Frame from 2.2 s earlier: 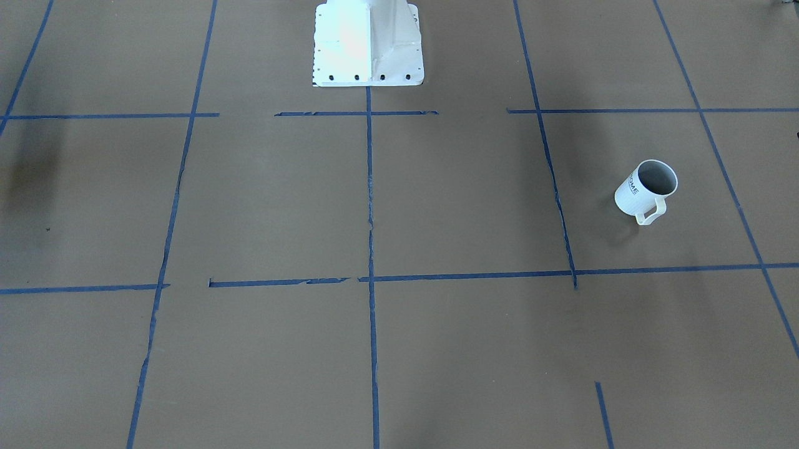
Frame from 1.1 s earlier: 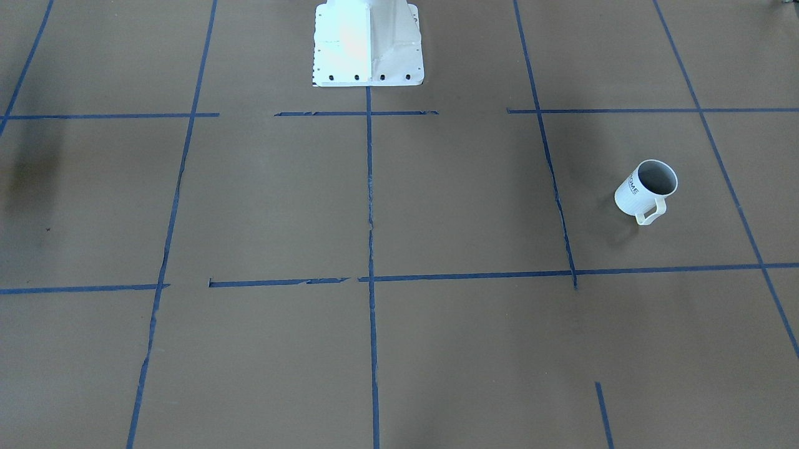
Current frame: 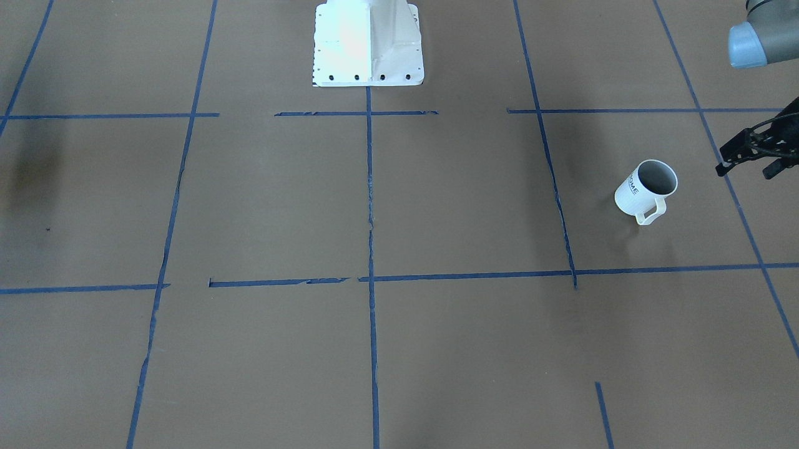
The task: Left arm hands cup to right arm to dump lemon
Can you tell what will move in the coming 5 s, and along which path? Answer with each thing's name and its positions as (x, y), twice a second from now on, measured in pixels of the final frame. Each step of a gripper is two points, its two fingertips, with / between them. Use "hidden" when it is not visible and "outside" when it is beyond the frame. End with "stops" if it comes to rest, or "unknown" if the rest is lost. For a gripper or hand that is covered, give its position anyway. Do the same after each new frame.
white mug: (645, 192) (645, 192) (647, 192) (653, 194) (654, 195) (607, 206) (559, 217) (513, 220) (468, 215) (428, 211) (400, 208)
robot's left gripper: (765, 176)/(721, 173) (713, 181)/(671, 181) (697, 180)/(656, 179) (674, 185)/(664, 185) (685, 187)/(683, 187) (673, 209)/(671, 209) (602, 214)/(600, 214) (521, 205)/(519, 205) (483, 199)/(481, 199) (447, 195)/(446, 196) (415, 191)/(413, 192)
robot's right gripper: outside outside outside outside outside outside outside (106, 222)/(62, 262) (222, 219)/(184, 258) (330, 201)/(292, 235) (370, 185)/(332, 214)

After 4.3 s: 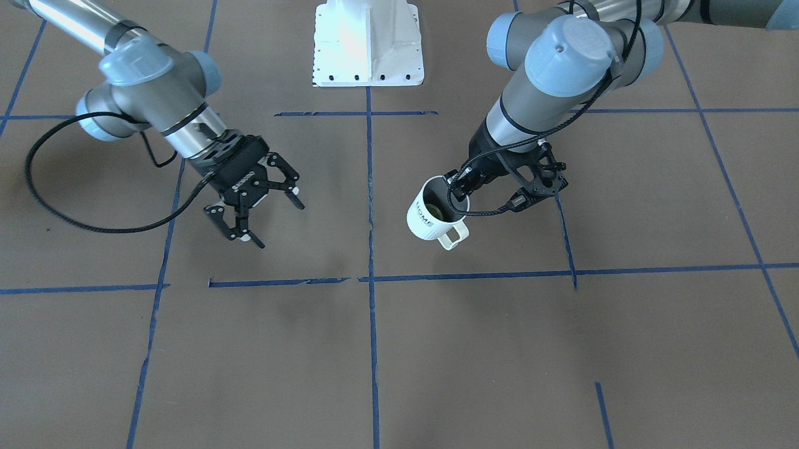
white mug: (437, 212) (409, 209) (386, 205) (375, 198) (367, 193) (364, 191) (365, 189) (368, 187) (348, 199) (327, 212) (265, 212)
yellow lemon: hidden hidden (385, 211) hidden hidden hidden hidden hidden hidden hidden (318, 224)
robot's left gripper: (460, 196)/(458, 197) (421, 192)/(420, 193) (406, 186)/(404, 187) (393, 176)/(391, 176) (384, 172)/(382, 173) (382, 171)/(380, 172) (382, 171)/(380, 172) (391, 165)/(370, 173) (432, 158)/(390, 174) (524, 198)/(484, 208) (638, 232)/(590, 231)
robot's right gripper: (300, 209)/(263, 245) (363, 188)/(325, 219) (375, 180)/(337, 209) (375, 180)/(338, 208) (375, 179)/(338, 208) (376, 178)/(339, 207) (377, 178)/(340, 206) (380, 174)/(347, 201) (377, 176)/(345, 202) (359, 190)/(323, 216) (290, 221)/(246, 243)

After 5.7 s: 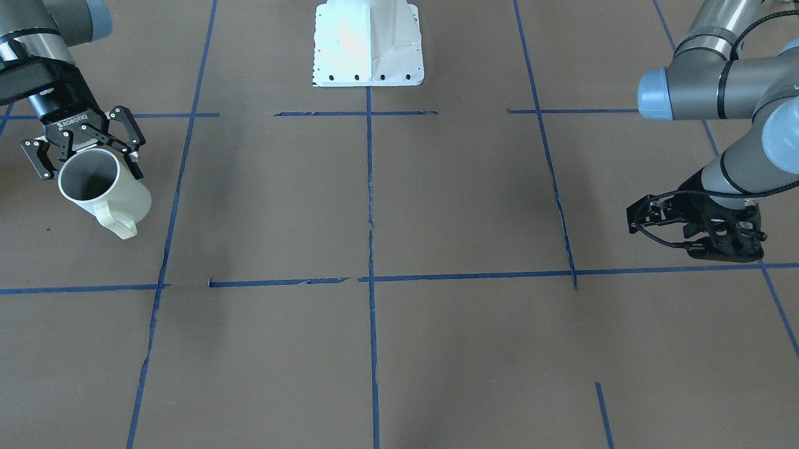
robot's right gripper: (139, 182)/(89, 202) (58, 164)/(10, 184) outside outside outside outside outside outside outside outside outside

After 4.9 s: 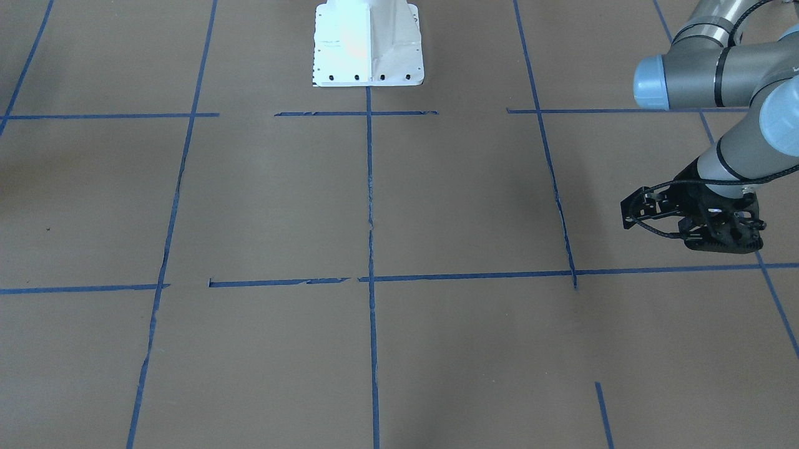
robot's left gripper: (677, 228)/(626, 224) (677, 228)/(626, 224) (677, 228)/(626, 224) (677, 228)/(626, 224) (675, 228)/(625, 224) (675, 229)/(624, 225) (675, 228)/(624, 224) (674, 228)/(624, 224) (674, 228)/(624, 223) (674, 227)/(624, 223) (654, 220)/(603, 220)

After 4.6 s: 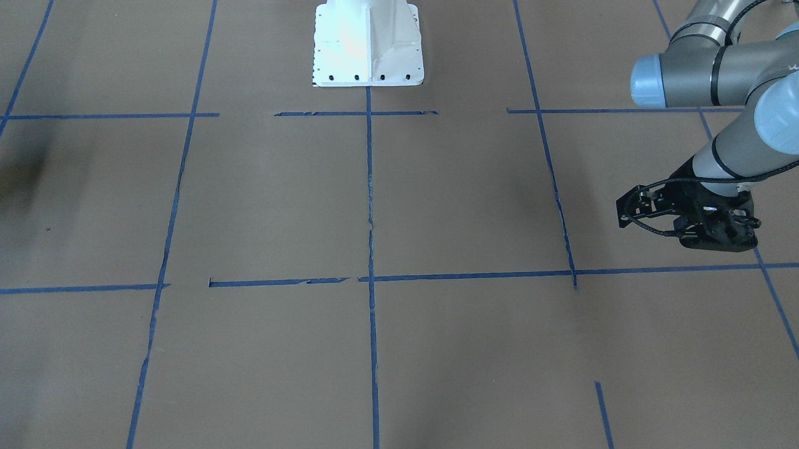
white mug: hidden (36, 298) (139, 277) (265, 250) (342, 233) (365, 228) (375, 226) (382, 225) (386, 223) stops
robot's left gripper: (673, 227)/(622, 223) (640, 217)/(590, 219) (587, 209)/(536, 215) (557, 208)/(506, 217) (520, 201)/(469, 212) (476, 188)/(425, 199) (451, 188)/(400, 200) (444, 196)/(394, 207) (441, 199)/(392, 209) (429, 201)/(396, 207) (421, 203)/(402, 206)
robot's right gripper: outside (8, 284)/outside (169, 263)/(117, 285) (301, 230)/(255, 249) (362, 220)/(321, 235) (388, 217)/(347, 232) (392, 217)/(351, 231) (398, 213)/(359, 228) stops

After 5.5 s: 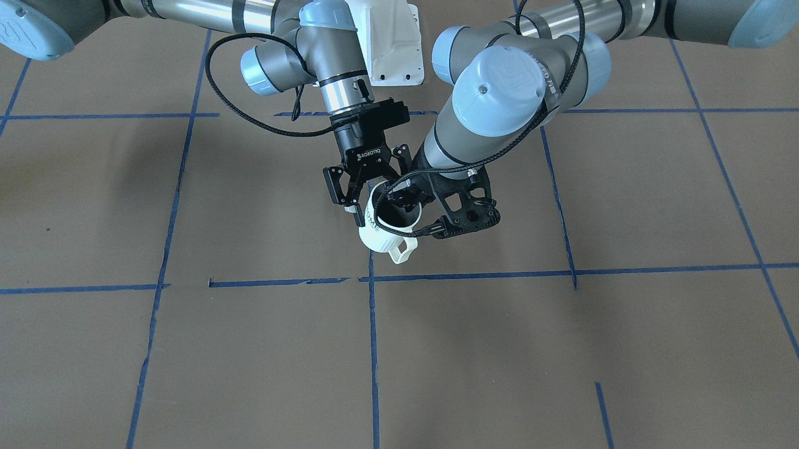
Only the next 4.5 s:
white mug: (391, 222) (392, 224) (392, 226) (393, 228) (408, 253) (425, 281) (522, 287) (609, 251) (659, 207) (675, 200)
robot's left gripper: (417, 205)/(408, 207) (414, 206)/(410, 207) (413, 207)/(410, 207) (414, 214)/(412, 215) (418, 231)/(416, 232) (444, 265)/(442, 265) (544, 278)/(541, 279) (641, 246)/(638, 246) (682, 199)/(680, 199) (698, 192)/(695, 192)
robot's right gripper: (403, 210)/(364, 226) (406, 207)/(360, 224) (405, 207)/(359, 224) (403, 208)/(357, 225) (404, 205)/(360, 222) (407, 201)/(362, 219) (386, 219)/(340, 242) (287, 260)/(233, 280) (163, 272)/(103, 289) (103, 267)/(42, 286)

